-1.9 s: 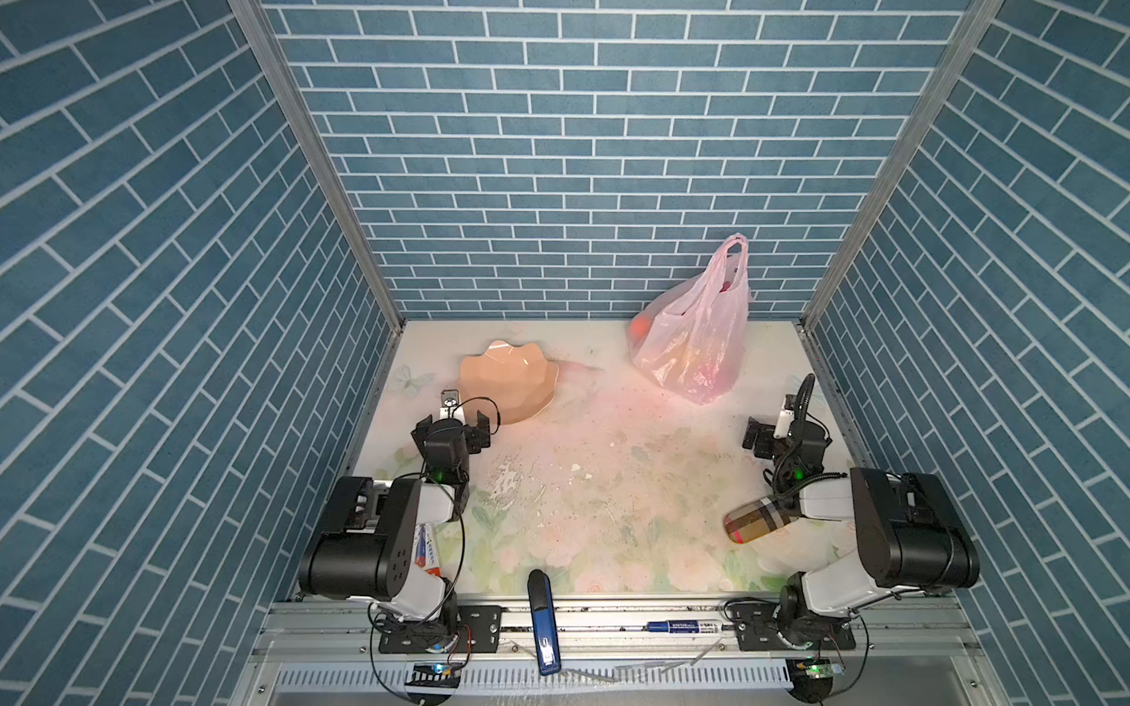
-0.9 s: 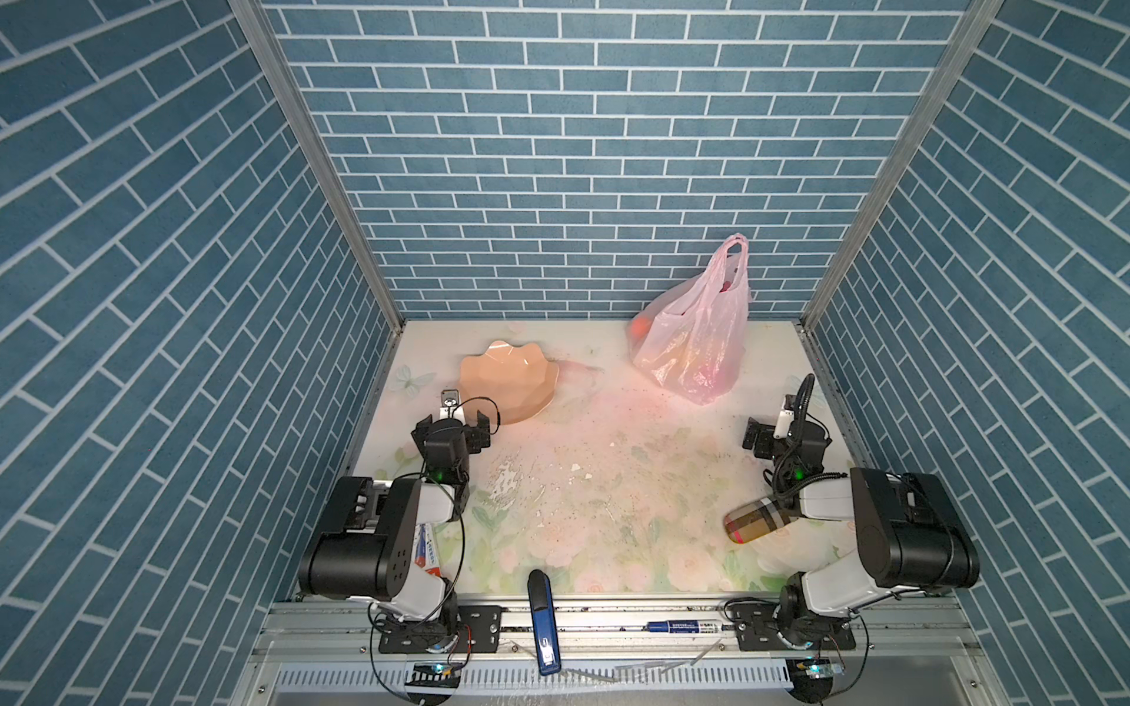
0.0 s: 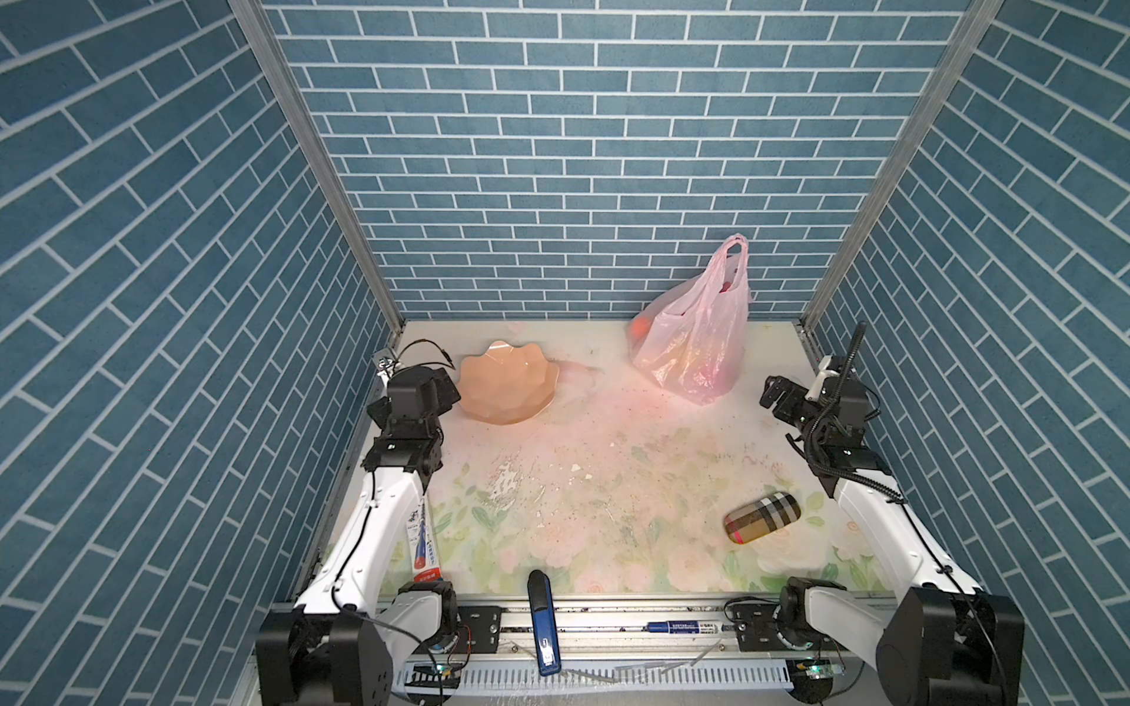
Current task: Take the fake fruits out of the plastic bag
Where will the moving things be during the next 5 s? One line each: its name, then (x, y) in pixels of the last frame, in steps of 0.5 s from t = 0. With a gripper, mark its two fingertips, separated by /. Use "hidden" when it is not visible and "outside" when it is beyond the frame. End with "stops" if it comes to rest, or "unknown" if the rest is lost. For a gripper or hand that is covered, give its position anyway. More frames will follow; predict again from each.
peach scalloped bowl: (507, 381) (507, 381) (507, 381) (511, 380) (530, 386) (623, 443) (680, 479) stops
robot's left gripper: (390, 394)/(434, 369) (428, 409)/(468, 388) (450, 407)/(477, 391) (476, 409)/(492, 398) (495, 396)/(496, 395) (587, 443)/(588, 443) (641, 474)/(642, 474) (644, 478)/(645, 477) (631, 476)/(646, 473) (612, 452)/(636, 453) (626, 340)/(653, 353)
robot's right gripper: (768, 379)/(807, 398) (732, 391)/(769, 402) (710, 399)/(743, 405) (710, 399)/(743, 405) (712, 397)/(745, 402) (725, 390)/(759, 395) (732, 390)/(779, 399) (738, 392)/(786, 402) (736, 393)/(784, 402) (735, 394)/(782, 403) (727, 402)/(771, 409)

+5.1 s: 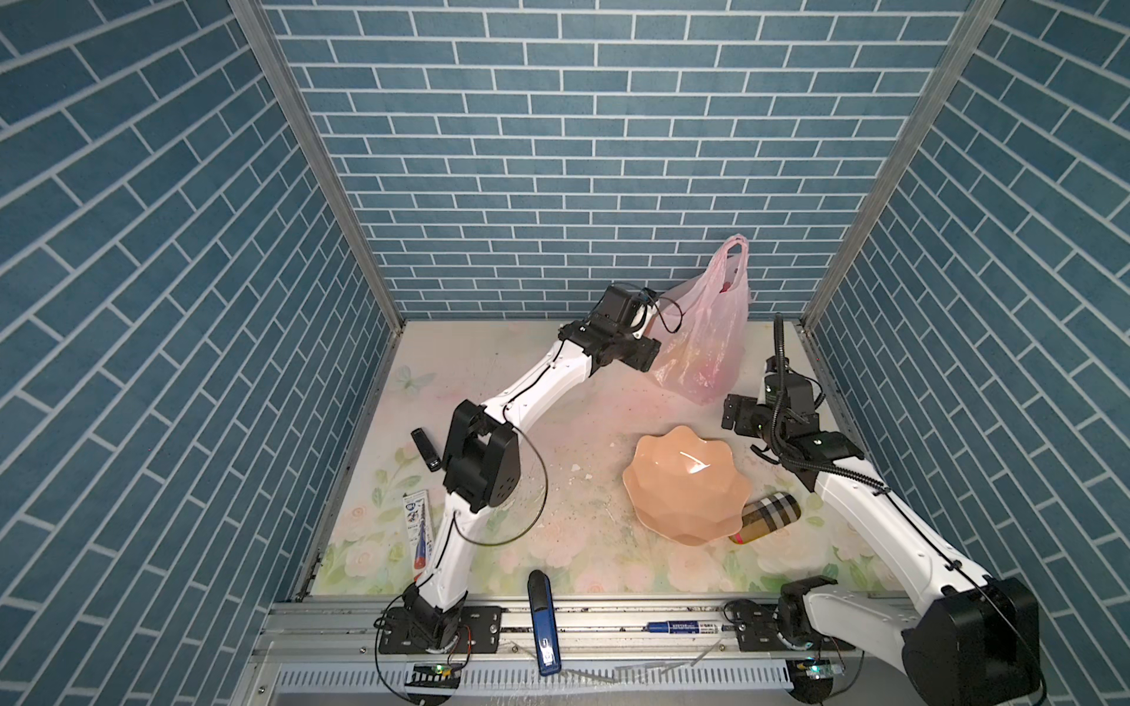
pink plastic bag: (696, 332) (696, 332) (699, 328) (648, 349) (597, 369) (546, 390) (542, 405) (539, 418) stops
yellow fake banana: (673, 362) (673, 362) (674, 360) (632, 381) (589, 402) (546, 424) (548, 430) stops
robot's left gripper: (630, 332)/(656, 346) (639, 323)/(661, 335) (660, 321)/(660, 321) (605, 329)/(605, 329) (535, 358)/(535, 358) (509, 431)/(509, 431) (527, 467)/(534, 466) (460, 442)/(493, 432) (443, 411)/(478, 397) (449, 413)/(482, 399) (460, 410)/(483, 394)
robot's right gripper: (725, 402)/(769, 409) (717, 402)/(758, 406) (715, 402)/(755, 407) (711, 405)/(744, 408) (699, 412)/(728, 415) (680, 408)/(707, 407) (661, 416)/(688, 413) (624, 402)/(650, 394) (590, 399)/(618, 388) stops

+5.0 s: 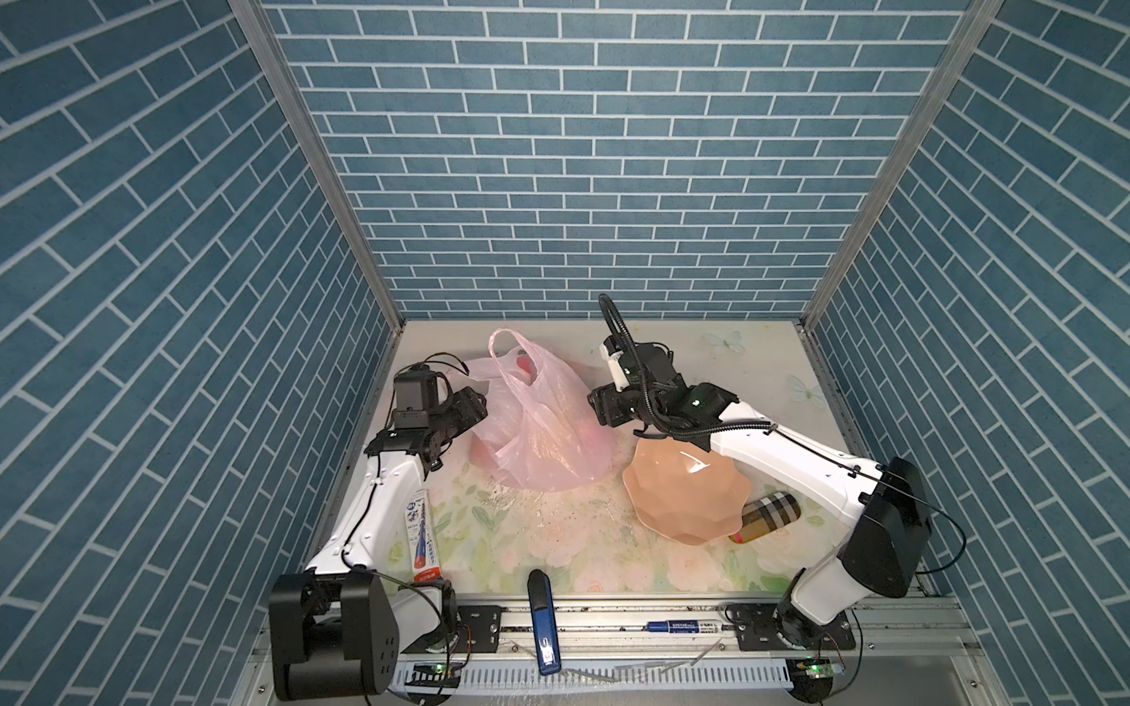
pink plastic bag: (540, 418) (540, 424) (542, 427) (542, 427) (542, 428) (539, 432) (537, 435) (537, 441) (538, 444) (542, 447) (548, 456)
yellow fake banana: (549, 434) (549, 434) hidden hidden hidden hidden (546, 443) (548, 448) (549, 451) (550, 454) (548, 461)
robot's left gripper: (460, 410)/(483, 394) (482, 407)/(490, 400) (489, 406)/(495, 401) (491, 405)/(496, 401) (492, 406)/(496, 402) (496, 433)/(500, 430) (484, 490)/(489, 486) (482, 475)/(498, 463) (505, 402)/(540, 394) (502, 406)/(543, 408) (522, 420)/(531, 420)
robot's right gripper: (588, 399)/(616, 389) (529, 397)/(562, 385) (505, 398)/(542, 386) (500, 406)/(534, 394) (529, 400)/(530, 400) (576, 415)/(576, 415) (610, 465)/(611, 465) (612, 477)/(612, 477) stops

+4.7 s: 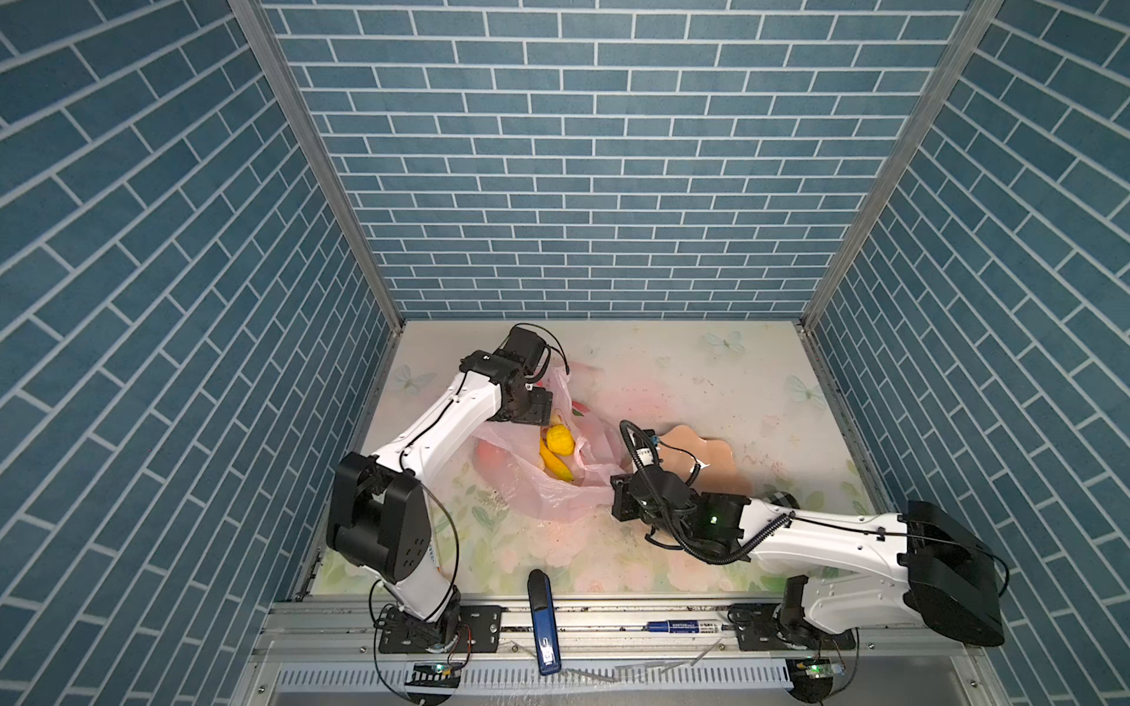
pink plastic bag: (544, 448) (550, 462) (557, 476) (556, 481) (553, 485) (549, 488) (543, 494) stops
yellow fake banana: (551, 455) (547, 464) (543, 473) (543, 477) (545, 480) stops
yellow fake lemon: (560, 441) (559, 452) (558, 462) (557, 465) (556, 466) (556, 466) hidden hidden hidden hidden hidden
robot's left gripper: (510, 409)/(545, 411) (517, 429)/(522, 429) (498, 466)/(502, 466) (500, 488)/(504, 487) (506, 471)/(510, 469) (509, 481)/(512, 480) (501, 501)/(502, 500) (500, 506)/(501, 505) (502, 504)/(504, 503) (498, 514)/(499, 514) (493, 514)/(493, 514)
robot's right gripper: (612, 480)/(612, 480) (621, 478)/(622, 478) (639, 484)/(639, 484) (609, 482)/(630, 477) (657, 481)/(677, 474) (571, 450)/(586, 439) (538, 488)/(545, 481) (546, 516)/(553, 511) (567, 545)/(574, 539) (543, 508)/(560, 496) (519, 501)/(545, 485)

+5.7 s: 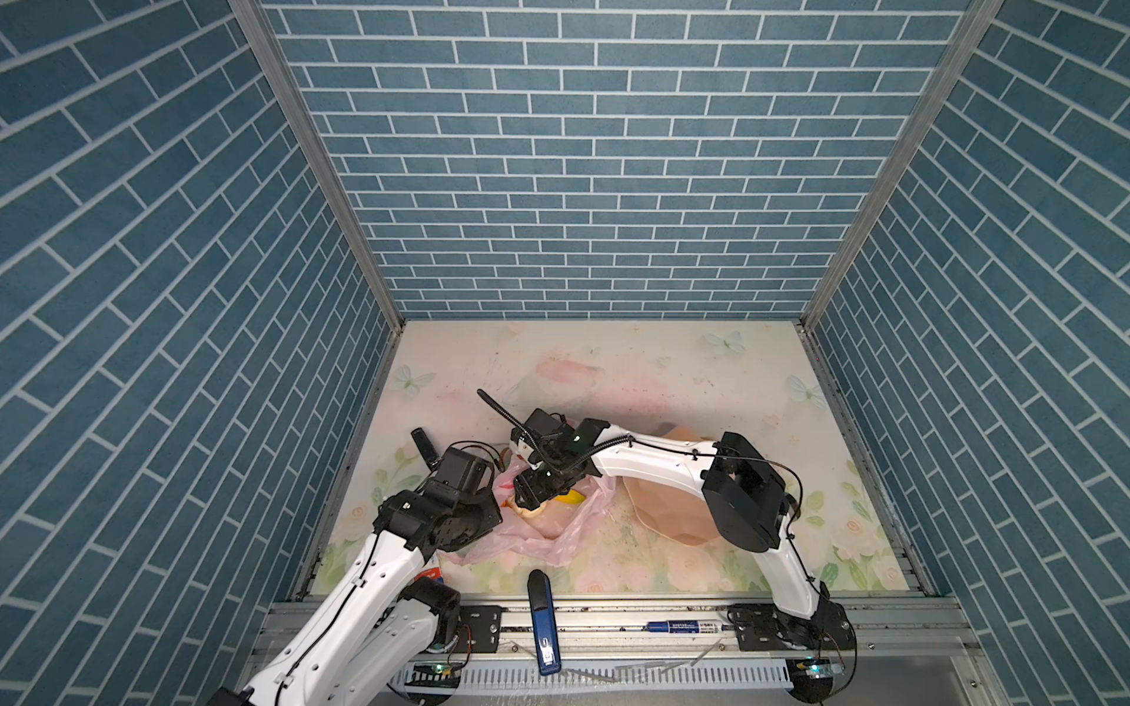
pink plastic bag: (533, 498) (533, 498) (535, 496) (541, 491) (544, 486) (542, 485) (544, 483) stops
pale cream fake pear: (530, 505) (530, 504) (533, 501) (539, 493) (548, 473) (551, 430) (587, 390) (636, 403) (671, 453) (682, 472) (688, 483)
robot's left gripper: (494, 514)/(495, 514) (496, 511)/(496, 511) (499, 505)/(499, 505) (503, 480)/(503, 480) (505, 472)/(506, 472) (508, 467)/(508, 467) (512, 464)/(512, 464) (520, 466)/(521, 466) (516, 453)/(516, 453) stops
robot's right gripper: (518, 503)/(541, 489) (518, 501)/(534, 492) (520, 501)/(536, 492) (533, 494)/(549, 484) (544, 473)/(559, 463) (549, 435)/(565, 425) (576, 383)/(593, 376) (639, 407)/(657, 403) (671, 455)/(689, 453) (684, 489)/(703, 489) (683, 493)/(701, 494)

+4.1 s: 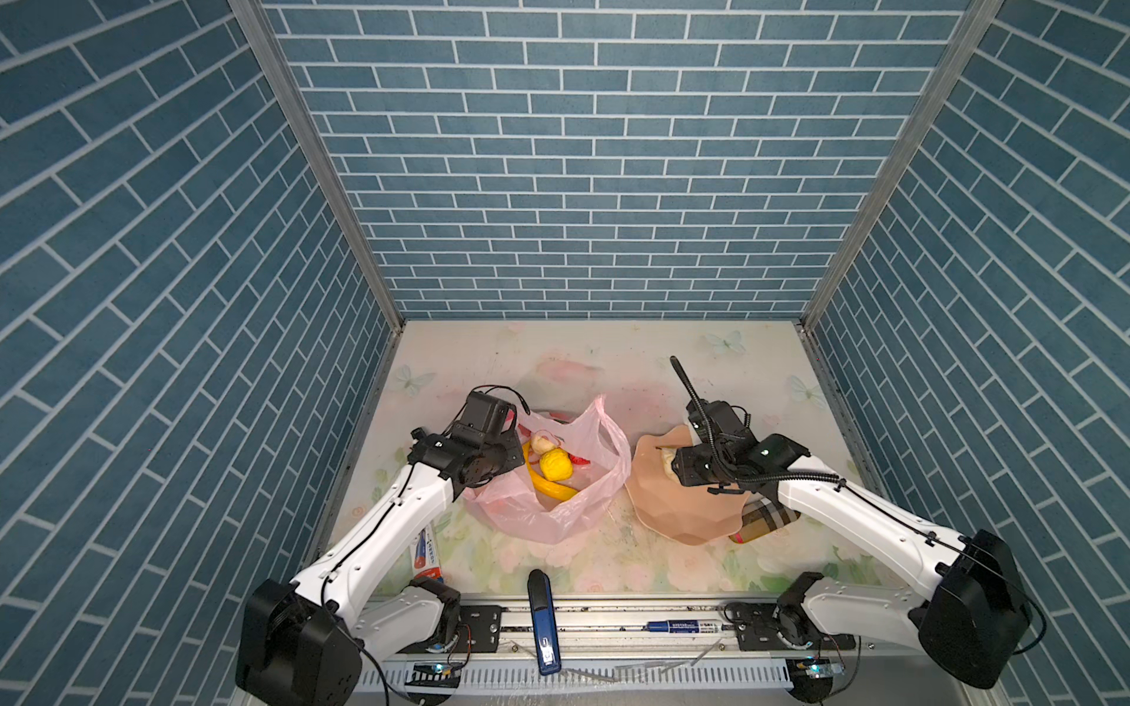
pale cream fake pear: (678, 462) (683, 474) (689, 485) stops
robot's left gripper: (514, 450)/(514, 450) (512, 450)/(513, 450) (515, 454)/(515, 454) (516, 454)/(516, 454) (511, 465)/(511, 465) (512, 465)/(513, 465) (512, 472)/(512, 472) stops
robot's right gripper: (674, 465)/(692, 464) (684, 488)/(702, 488) (680, 492)/(702, 493) (682, 488)/(714, 490) (642, 397)/(660, 392) (535, 456)/(544, 449) (536, 476)/(545, 469) (540, 470)/(557, 459) (541, 463)/(565, 449) stops

